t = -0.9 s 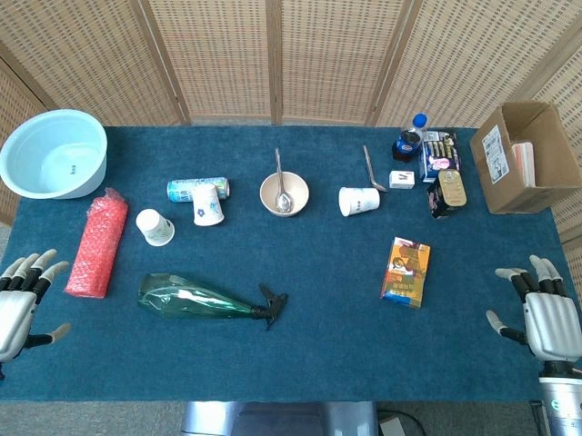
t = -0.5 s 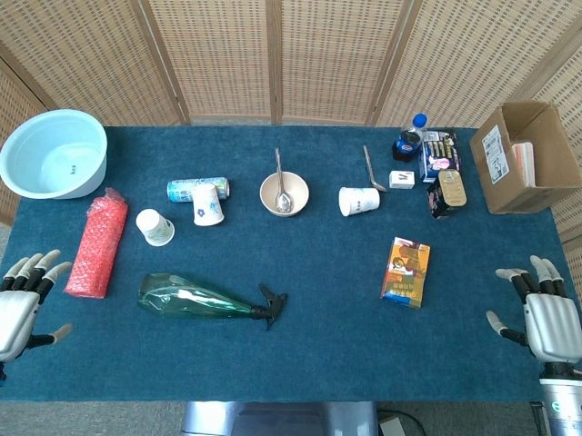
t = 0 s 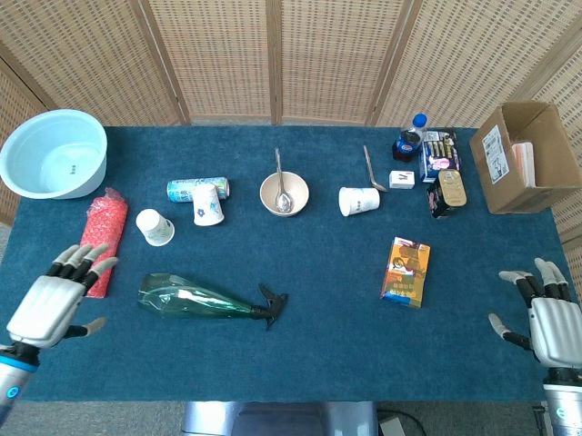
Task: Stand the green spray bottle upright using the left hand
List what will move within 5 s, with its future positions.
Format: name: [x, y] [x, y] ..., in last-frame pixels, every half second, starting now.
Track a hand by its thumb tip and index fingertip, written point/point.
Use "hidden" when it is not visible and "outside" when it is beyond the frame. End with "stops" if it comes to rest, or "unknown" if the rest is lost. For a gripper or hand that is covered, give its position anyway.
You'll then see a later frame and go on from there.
green spray bottle: [202, 300] [202, 300] [202, 300] [202, 300] [202, 300] [207, 298] [198, 299] [189, 298] [199, 288] [213, 266] [205, 242]
left hand: [105, 320]/[116, 260] [160, 317]/[182, 264] [202, 329]/[230, 282] [221, 331]/[248, 286] [231, 324]/[251, 285] [243, 314]/[258, 285] [238, 312]/[253, 285] [231, 309]/[246, 283] [243, 297]/[254, 269] [244, 266]/[244, 233] [200, 246]/[202, 215]
right hand: [491, 315]/[500, 274] [497, 318]/[506, 277] [507, 318]/[519, 277] [512, 321]/[525, 280] [519, 324]/[532, 283] [518, 325]/[532, 284] [517, 326]/[531, 285] [517, 326]/[531, 285] [515, 324]/[530, 281] [507, 321]/[520, 277] [498, 319]/[511, 275]

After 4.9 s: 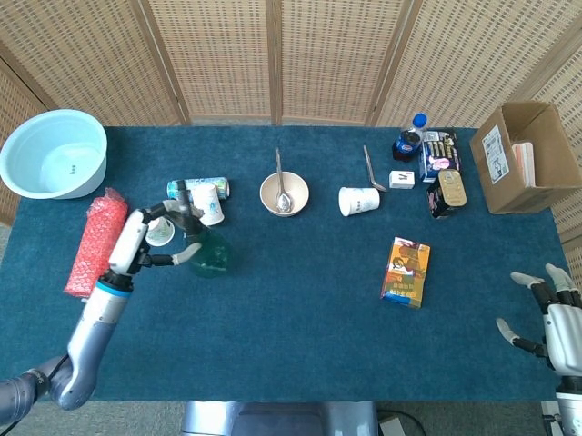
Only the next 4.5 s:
green spray bottle: [204, 242] [212, 245] [215, 249] [214, 250] [214, 248] [216, 248] [223, 246] stops
left hand: [200, 245]/[202, 214] [201, 248]/[204, 218] [203, 252]/[207, 221] [202, 254]/[206, 218] [199, 253]/[202, 211] [198, 253]/[200, 207] [197, 254]/[197, 206] [190, 257]/[190, 207] [160, 262]/[158, 213] [125, 267]/[119, 220]

